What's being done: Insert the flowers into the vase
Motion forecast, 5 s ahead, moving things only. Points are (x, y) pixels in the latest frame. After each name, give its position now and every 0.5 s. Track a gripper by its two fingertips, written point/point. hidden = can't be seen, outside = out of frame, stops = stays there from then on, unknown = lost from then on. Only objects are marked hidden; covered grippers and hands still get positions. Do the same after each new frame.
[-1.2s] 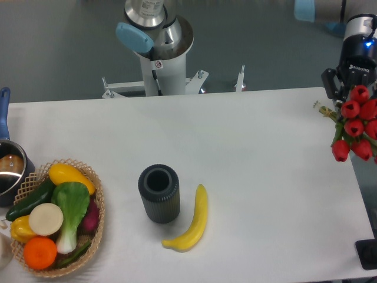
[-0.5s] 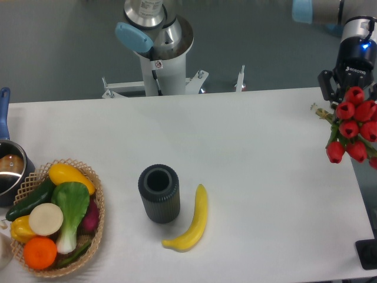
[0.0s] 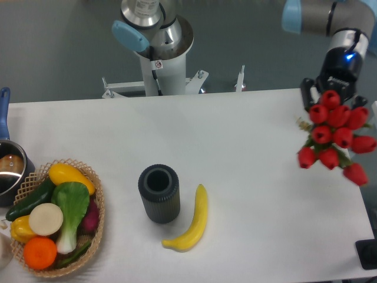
red tulip bouquet: (333, 133) (276, 129) (220, 117) (178, 111) (147, 109) (131, 116) (137, 131) (143, 146) (149, 159) (152, 163) (155, 165)
gripper: (330, 133)/(315, 127) (278, 141)/(263, 134) (228, 140)/(214, 132) (190, 137)/(178, 128) (163, 135)/(152, 125) (147, 141)/(137, 130) (145, 152)/(136, 141) (151, 168)/(142, 157) (160, 177)/(151, 166) (162, 176)/(153, 166) (164, 179)/(154, 169)

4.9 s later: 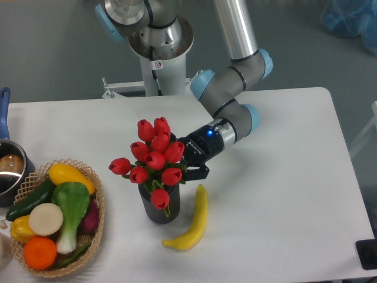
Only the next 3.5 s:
red tulip bouquet: (153, 165) (160, 169) (167, 173) (164, 175) (159, 177) stops
gripper: (164, 178)/(154, 168) (170, 183)/(157, 170) (179, 185)/(159, 166) (181, 186)/(158, 164) (183, 188)/(157, 163) (194, 179)/(168, 156) (248, 174)/(218, 156) (330, 126)/(291, 119)

